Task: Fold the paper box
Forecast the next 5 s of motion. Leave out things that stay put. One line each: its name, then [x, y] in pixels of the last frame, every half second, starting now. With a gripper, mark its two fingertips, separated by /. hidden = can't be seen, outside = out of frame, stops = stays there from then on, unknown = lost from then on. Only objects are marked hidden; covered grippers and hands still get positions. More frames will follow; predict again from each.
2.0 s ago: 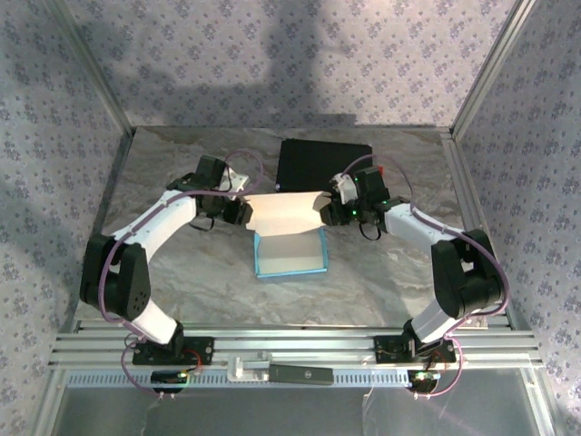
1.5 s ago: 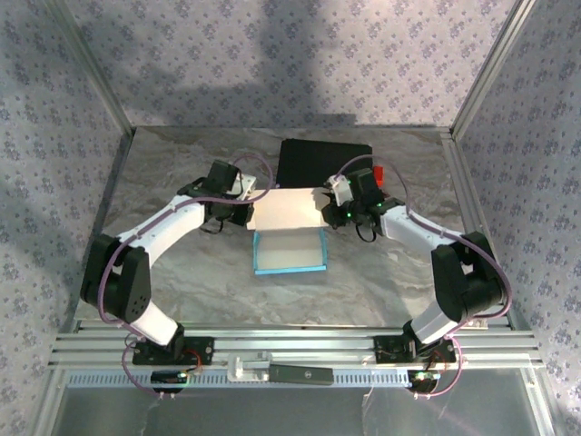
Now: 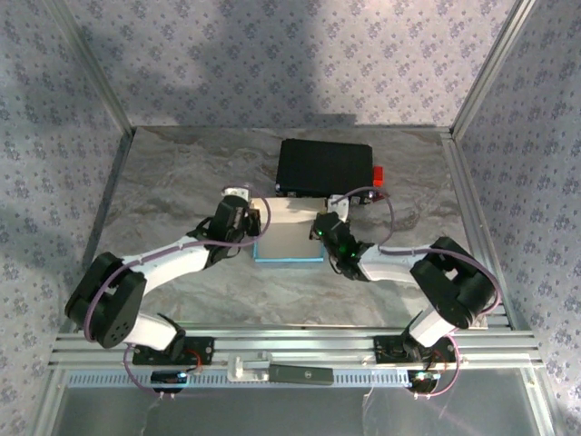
blue paper box: [288, 231] [290, 237] [292, 242] [292, 244] [292, 246] [290, 242] [290, 242] [290, 242] [290, 240] [287, 236] [287, 237]
robot's left gripper: [256, 213]/[256, 213] [258, 224]/[258, 224] [261, 229]/[261, 229] [261, 228]/[261, 228] [262, 235]/[274, 231] [254, 245]/[269, 238] [239, 241]/[259, 234] [227, 244]/[246, 240] [241, 238]/[251, 237] [247, 225]/[247, 225] [251, 219]/[251, 219]
robot's right gripper: [322, 215]/[322, 215] [323, 223]/[323, 223] [325, 227]/[326, 227] [324, 226]/[325, 226] [327, 226]/[327, 226] [325, 231]/[325, 231] [324, 236]/[326, 235] [329, 206]/[346, 201] [313, 217]/[325, 211] [315, 216]/[315, 215] [317, 221]/[318, 221]

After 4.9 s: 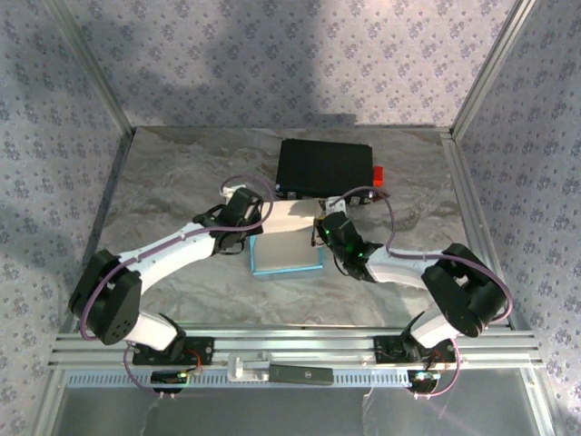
blue paper box: [287, 237] [286, 235] [286, 233] [287, 235] [288, 236] [288, 236] [295, 240] [301, 243] stops
robot's left gripper: [250, 220]/[250, 220] [252, 212]/[253, 212] [250, 219]/[250, 219] [252, 223]/[252, 223] [253, 227]/[253, 227] [253, 229]/[253, 229] [258, 231]/[258, 231] [265, 229]/[266, 229] stops
robot's right gripper: [318, 220]/[318, 220] [317, 212]/[317, 212] [314, 216]/[314, 216] [315, 218]/[315, 218] [316, 218]/[316, 218] [317, 218]/[318, 218] [311, 221]/[326, 218] [312, 236]/[335, 232] [316, 242]/[347, 242] [361, 217]/[383, 226] [342, 197]/[354, 211]

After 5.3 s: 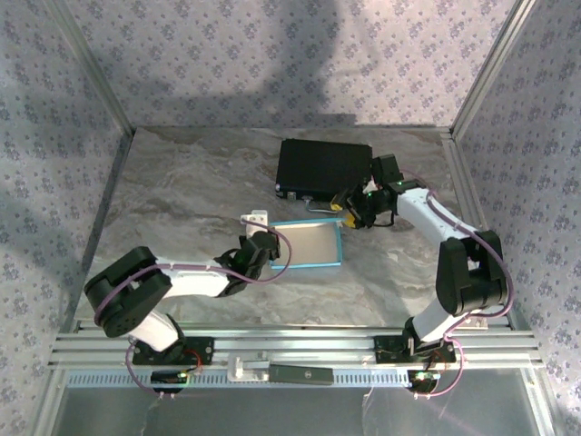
robot's left gripper: [269, 229]/[270, 229] [271, 228]/[271, 228] [271, 230]/[271, 230] [274, 239]/[277, 239] [274, 264]/[290, 264] [268, 280]/[282, 280] [244, 242]/[254, 240] [266, 242]/[275, 239] [271, 249]/[279, 247] [272, 253]/[279, 251] [275, 257]/[279, 256]
robot's right gripper: [333, 208]/[342, 219] [333, 221]/[340, 229] [333, 227]/[338, 233] [336, 233]/[340, 237] [336, 236]/[340, 238] [336, 237]/[339, 239] stops

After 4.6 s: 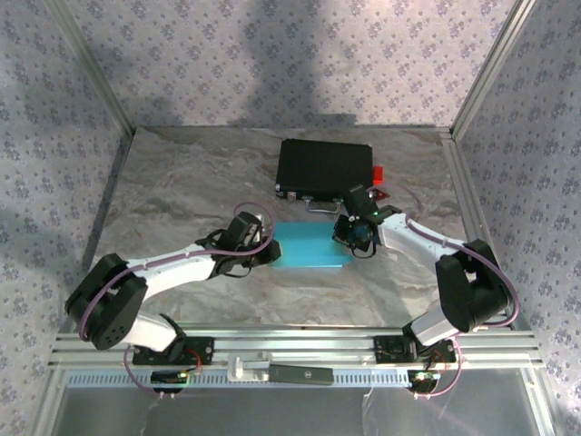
robot's left gripper: [273, 253]/[279, 252] [275, 257]/[278, 256] [260, 254]/[274, 252] [269, 249]/[281, 247] [274, 247]/[281, 246] [275, 247]/[282, 246] [275, 248]/[281, 247] [276, 247]/[279, 246] [275, 248]/[276, 248] [268, 249]/[268, 249] [265, 248]/[265, 248]
robot's right gripper: [338, 238]/[341, 240] [339, 240]/[342, 241] [340, 239]/[342, 240] [340, 239]/[341, 239] [341, 237]/[355, 239] [342, 242]/[351, 244] [342, 244]/[344, 245] [342, 244]/[342, 244] [340, 242]/[348, 244] [332, 235]/[348, 242] [323, 232]/[335, 242]

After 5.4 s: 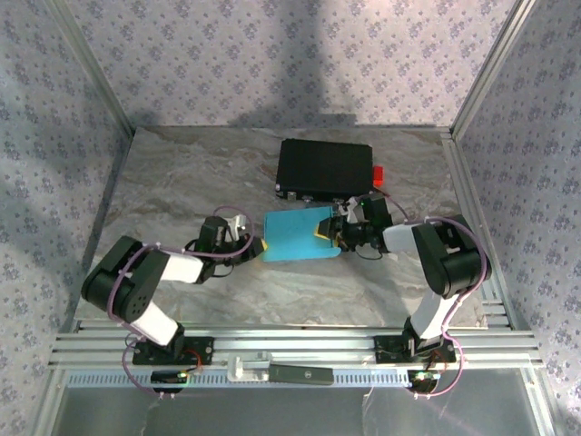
blue paper box: [300, 234] [307, 223] [310, 228] [309, 231] [308, 234] [305, 238] [299, 243] stops
robot's left gripper: [263, 247]/[265, 246] [265, 233]/[284, 246] [284, 233]/[295, 254] [293, 237]/[296, 246] [294, 238]/[297, 246] [285, 250]/[287, 257] [285, 246]/[288, 253] [284, 241]/[287, 250] stops
robot's right gripper: [314, 232]/[321, 240] [321, 223]/[325, 231] [326, 228]/[329, 237] [326, 229]/[330, 240] [333, 216]/[342, 237] [354, 222]/[367, 230] [341, 246]/[353, 249] [339, 231]/[350, 234] [332, 234]/[343, 238] [330, 230]/[336, 232] [344, 213]/[358, 213]

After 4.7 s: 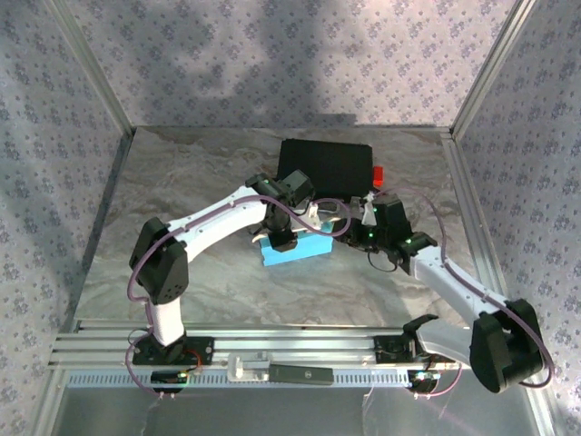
blue paper box: [298, 244] [293, 244] [287, 244] [287, 244] [287, 244] [287, 244] [287, 244] [287, 244] [287, 244] stops
robot's left gripper: [283, 238]/[286, 247] [282, 240]/[284, 248] [274, 239]/[276, 247] stops
robot's right gripper: [332, 231]/[342, 235] [340, 219]/[354, 215] [326, 230]/[336, 220] [330, 231]/[339, 219] [326, 228]/[330, 221] [326, 228]/[333, 217] [326, 228]/[330, 222] [325, 226]/[326, 224] [324, 225]/[324, 225] [322, 225]/[323, 225] [319, 226]/[319, 226]

